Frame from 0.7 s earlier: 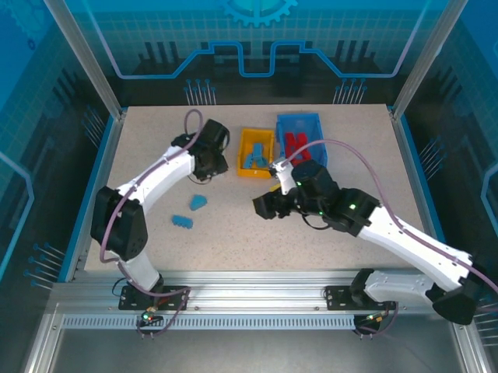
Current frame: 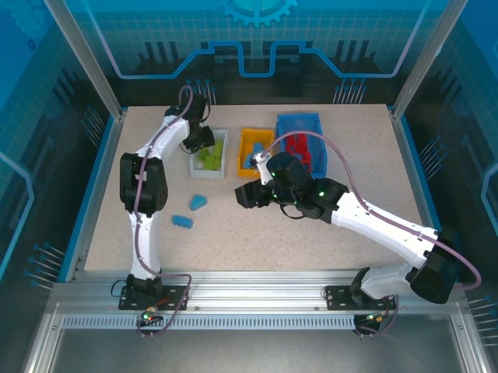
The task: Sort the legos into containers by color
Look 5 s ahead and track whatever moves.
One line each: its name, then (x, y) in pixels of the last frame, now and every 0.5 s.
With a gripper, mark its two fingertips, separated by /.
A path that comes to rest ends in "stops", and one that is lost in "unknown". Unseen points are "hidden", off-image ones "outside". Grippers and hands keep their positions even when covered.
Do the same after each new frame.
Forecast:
blue rounded lego brick: (198, 202) (198, 202) hidden hidden hidden hidden hidden hidden (247, 161) stops
long blue lego brick: (182, 221) (182, 221) (182, 221) (182, 221) (182, 221) (182, 221) (182, 221) (182, 221) (182, 221) (183, 221) (188, 211)
robot's left gripper: (200, 149)/(209, 146) (168, 176)/(187, 165) (151, 218)/(171, 201) (150, 221)/(171, 204) (153, 222)/(174, 206) (179, 211)/(198, 196) (212, 198)/(231, 187) (210, 199)/(230, 188) (191, 208)/(211, 195) (173, 232)/(189, 213) (183, 224)/(188, 215)
robot's right gripper: (238, 191)/(254, 184) (209, 208)/(227, 196) (195, 213)/(209, 195) (194, 212)/(206, 197) (194, 206)/(202, 198) (216, 184)/(226, 176) (248, 145)/(259, 143) (248, 146)/(264, 142) (250, 140)/(266, 136) (222, 220)/(235, 205) (220, 228)/(232, 212)

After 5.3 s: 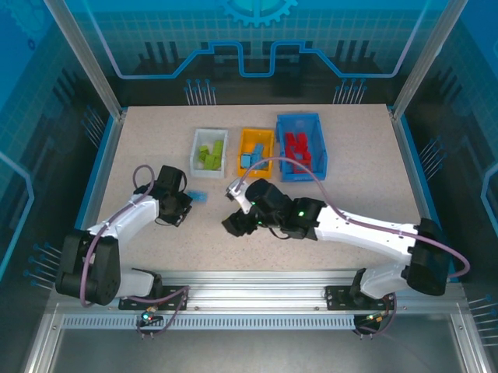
long blue lego brick: (197, 196) (215, 190) (215, 190) (215, 190) (215, 190) (228, 172) (242, 154) (248, 147) stops
robot's left gripper: (186, 213)/(186, 211) (203, 167)/(212, 160) (209, 198)/(217, 184) (215, 198)/(218, 184) (216, 195)/(216, 190) (225, 164)/(229, 160) (253, 134)/(257, 132) (259, 145)/(264, 142) (256, 149)/(265, 145) (212, 149)/(235, 137) (143, 198)/(171, 187)
robot's right gripper: (226, 219)/(239, 205) (262, 175)/(279, 167) (258, 182)/(275, 175) (256, 187)/(273, 180) (255, 191)/(271, 183) (272, 175)/(288, 169) (275, 161)/(292, 159) (275, 160)/(292, 159) (274, 160)/(292, 159) (296, 159)/(325, 161) (346, 190)/(377, 197)

